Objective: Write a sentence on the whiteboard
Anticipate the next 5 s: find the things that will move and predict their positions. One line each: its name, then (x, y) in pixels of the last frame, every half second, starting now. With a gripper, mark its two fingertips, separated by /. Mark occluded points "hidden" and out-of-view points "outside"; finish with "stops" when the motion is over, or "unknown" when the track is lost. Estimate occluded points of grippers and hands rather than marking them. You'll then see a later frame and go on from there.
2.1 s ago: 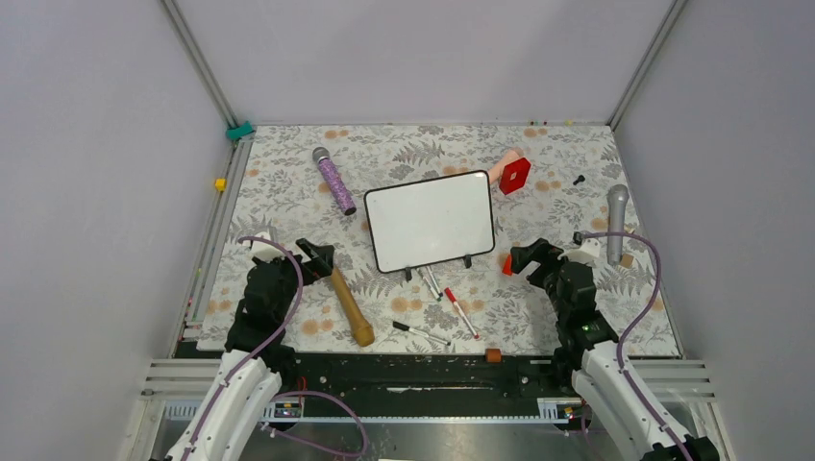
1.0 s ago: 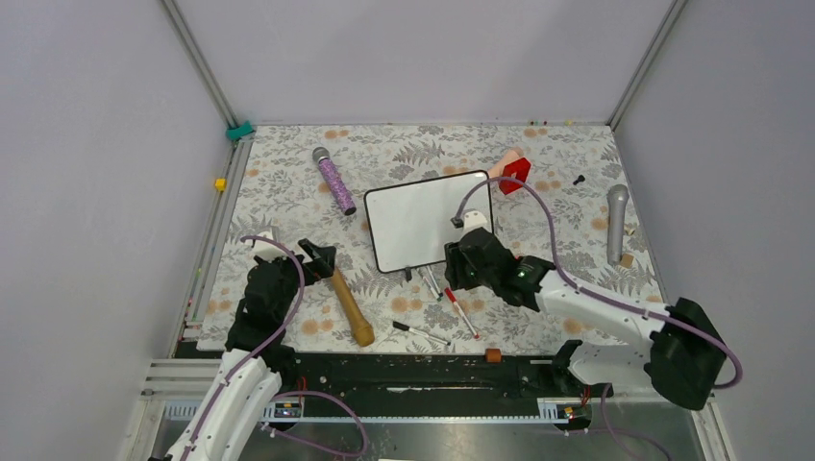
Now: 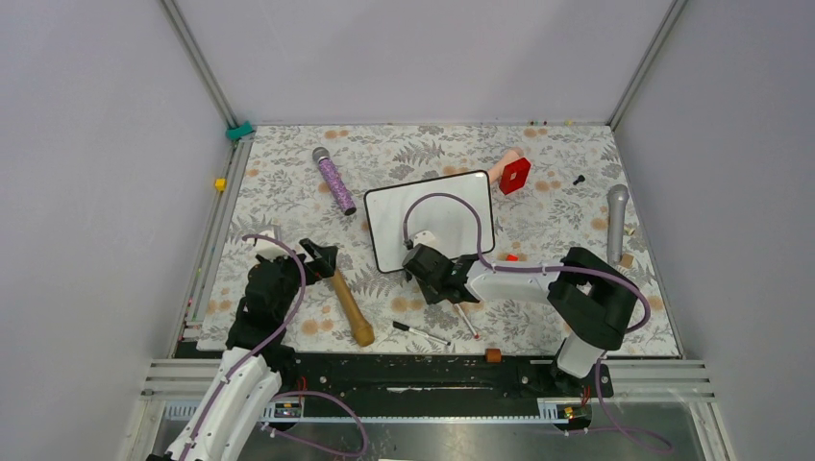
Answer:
green-ink white marker: hidden (430, 292) (431, 293) (411, 277) (399, 282) (395, 274) (392, 265) (391, 261) (401, 264) (418, 267) (435, 266)
green marker cap: hidden (416, 281) (417, 283) (393, 261) (378, 267) (374, 259) (370, 250) (368, 247) (355, 239) (337, 233) (325, 247)
robot's left gripper: (305, 255)/(335, 247) (319, 257)/(344, 249) (344, 271)/(362, 261) (361, 272)/(367, 257) (374, 269)/(377, 258) (375, 258)/(375, 257) (366, 245)/(366, 244) (368, 242)/(367, 240) (363, 240)/(362, 239) (337, 225)/(337, 223) (315, 245)/(317, 243)
robot's right gripper: (429, 292)/(433, 290) (438, 293)/(438, 293) (442, 305)/(442, 305) (424, 288)/(424, 288) (407, 288)/(407, 288) (402, 289)/(407, 285) (387, 267)/(404, 258) (378, 256)/(386, 253) (383, 257)/(385, 257) (420, 273)/(422, 272) (430, 269)/(432, 268)

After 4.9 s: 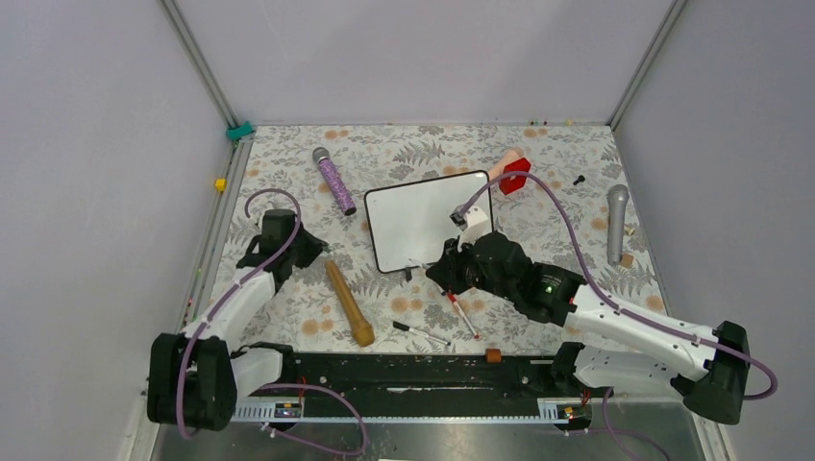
green-ink white marker: (432, 266) (452, 264) (453, 260) (454, 257) (455, 252) (458, 239) (456, 231) (453, 227) (452, 226) stops
green marker cap: (325, 247) hidden hidden hidden hidden hidden hidden hidden (304, 245) stops
robot's left gripper: (322, 246)/(324, 245) (305, 243)/(306, 242) (304, 244)/(314, 235) (322, 239)/(344, 225) (327, 237)/(351, 227) (334, 222)/(357, 217) (335, 213)/(357, 212) (351, 219)/(371, 227) (361, 218)/(374, 227) (358, 212)/(362, 213) (356, 211)/(362, 215)
robot's right gripper: (428, 270)/(430, 270) (444, 262)/(446, 262) (447, 268)/(449, 267) (446, 264)/(448, 263) (453, 253)/(455, 253) (456, 238)/(459, 238) (455, 230)/(457, 230) (450, 227)/(453, 226) stops

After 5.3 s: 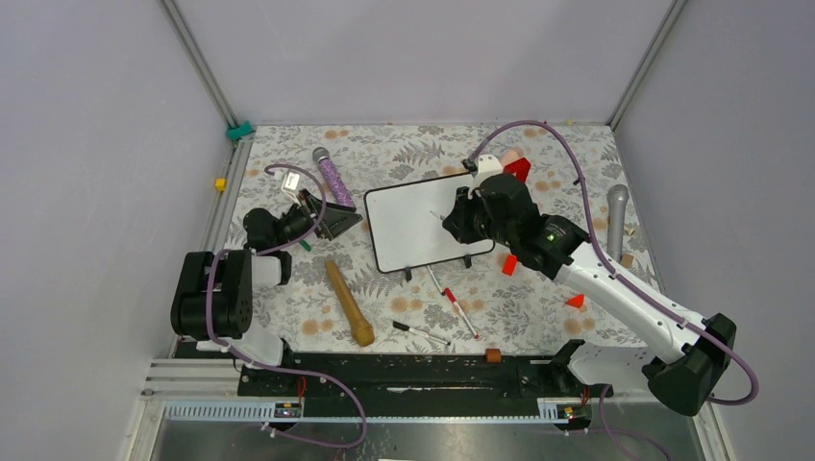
robot's left gripper: (352, 208)/(360, 215) (360, 213)/(368, 217) (372, 218)/(376, 228) (377, 217)/(378, 222) (377, 211)/(377, 212) (376, 204)/(376, 206) (376, 206)/(376, 206) (377, 199)/(377, 201) (379, 190)/(378, 194) (379, 186)/(379, 190) (384, 194)/(383, 201)

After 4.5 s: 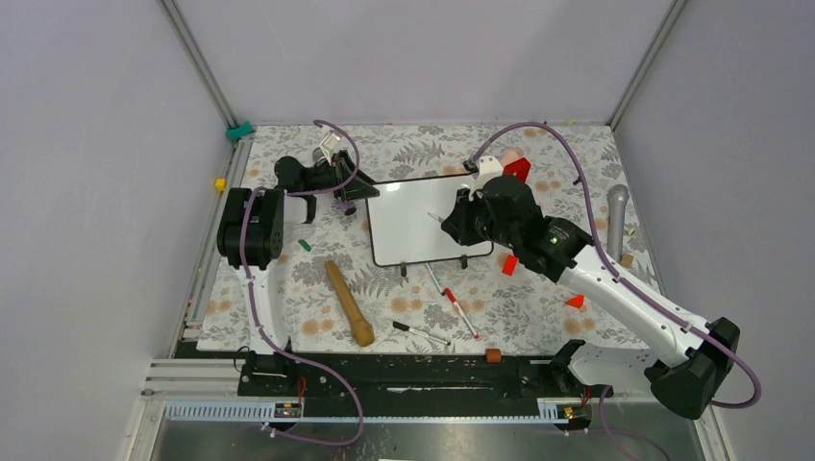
robot's left gripper: (380, 186)/(379, 191) (384, 195)/(383, 201) (385, 195)/(384, 200) (386, 195)/(384, 204) (385, 203)/(385, 203) (386, 200)/(386, 200) (387, 194)/(385, 201) (389, 191)/(384, 205) (389, 194)/(384, 208) (385, 188)/(384, 201) (387, 179)/(387, 188)

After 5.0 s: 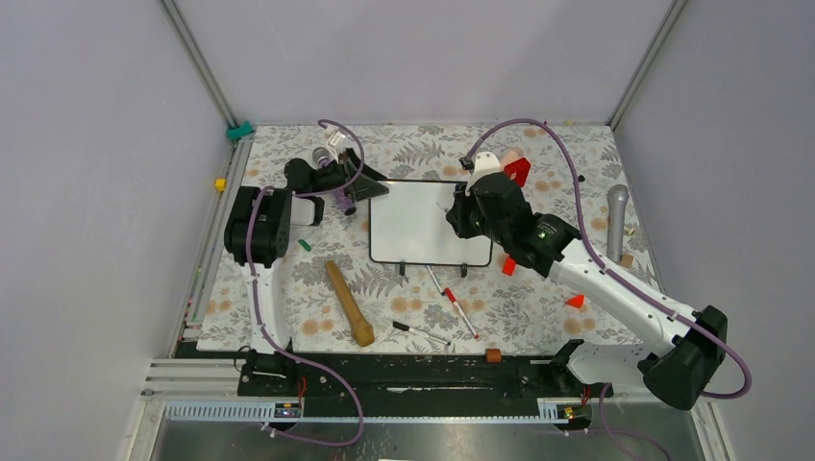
robot's left gripper: (388, 179)/(388, 188) (390, 186)/(390, 190) (393, 192)/(393, 195) (393, 204)/(394, 207) (401, 212)/(403, 215) (411, 212)/(413, 214) (395, 207)/(398, 212) (394, 220)/(395, 222) (381, 225)/(384, 228) (384, 220)/(385, 225) (382, 208)/(382, 211)

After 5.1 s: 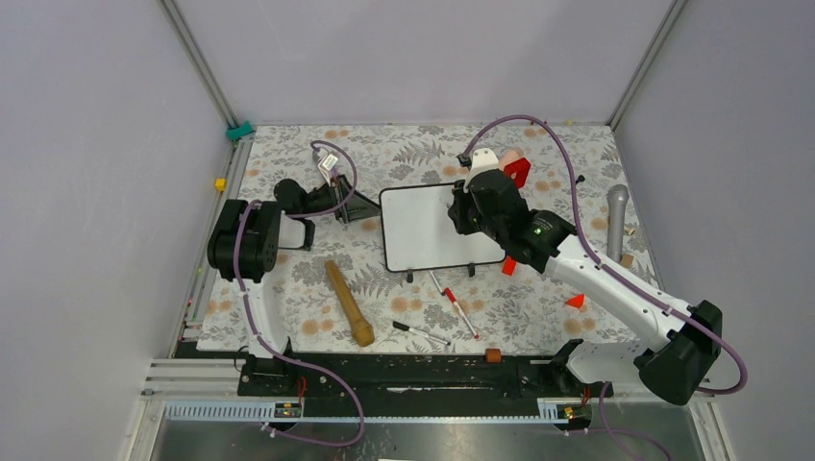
robot's left gripper: (381, 207)/(381, 210) (384, 214)/(384, 216) (391, 224)/(391, 226) (393, 226)/(393, 228) (388, 224)/(388, 226) (388, 225)/(388, 226) (389, 226)/(389, 226) (391, 227)/(391, 227) (389, 232)/(389, 232) (382, 231)/(382, 231) (380, 232)/(381, 232)

